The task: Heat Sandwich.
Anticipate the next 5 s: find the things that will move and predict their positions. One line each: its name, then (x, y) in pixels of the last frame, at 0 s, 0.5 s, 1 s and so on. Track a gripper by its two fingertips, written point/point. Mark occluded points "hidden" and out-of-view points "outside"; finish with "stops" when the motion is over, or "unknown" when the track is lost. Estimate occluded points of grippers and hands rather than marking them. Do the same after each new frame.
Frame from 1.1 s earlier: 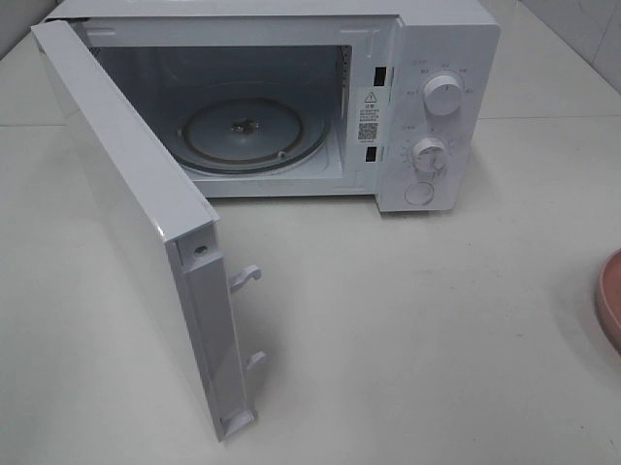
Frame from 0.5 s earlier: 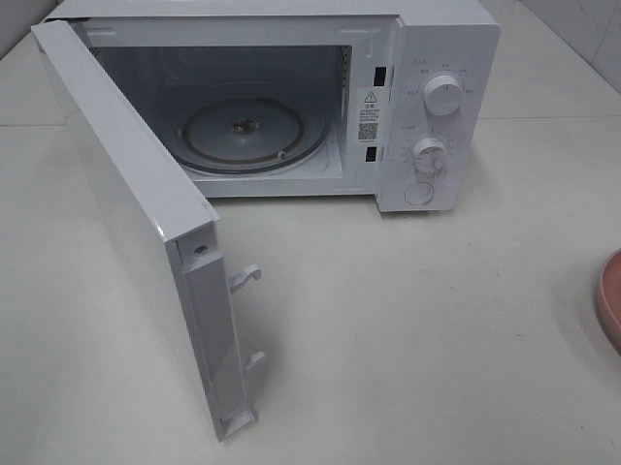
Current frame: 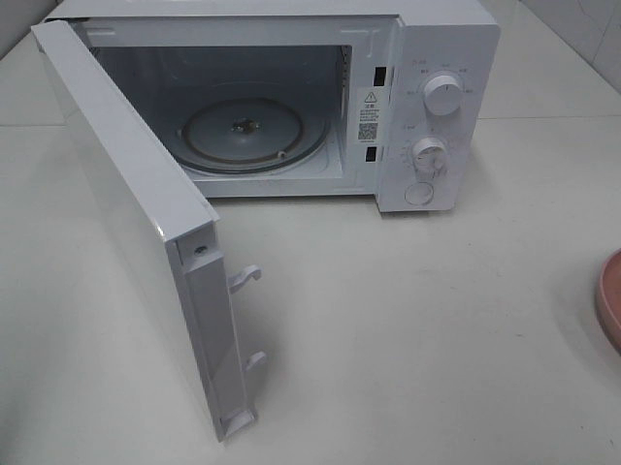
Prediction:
white microwave door: (144, 213) (144, 213) (144, 213) (144, 213) (151, 211) (181, 193) (216, 164) (227, 145) (229, 136) (230, 130) (231, 123)
black robot gripper: outside outside outside (14, 223)/(0, 179) (65, 226)/(51, 175) (146, 223)/(133, 166) (232, 191)/(213, 139) (314, 171)/(289, 123) (352, 160)/(324, 116) (379, 150)/(349, 111) (406, 140)/(375, 105)

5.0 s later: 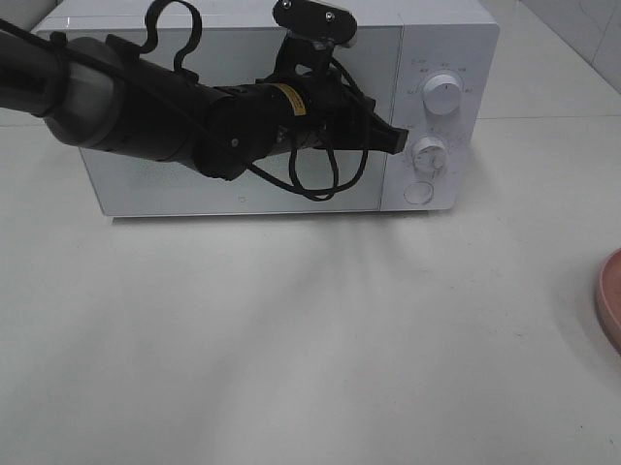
black robot gripper: (406, 140)/(375, 105) (404, 142)/(373, 106) (388, 147)/(356, 111) (367, 192)/(340, 152) (324, 231)/(312, 197) (200, 264)/(188, 212) (37, 244)/(14, 180) outside outside outside outside

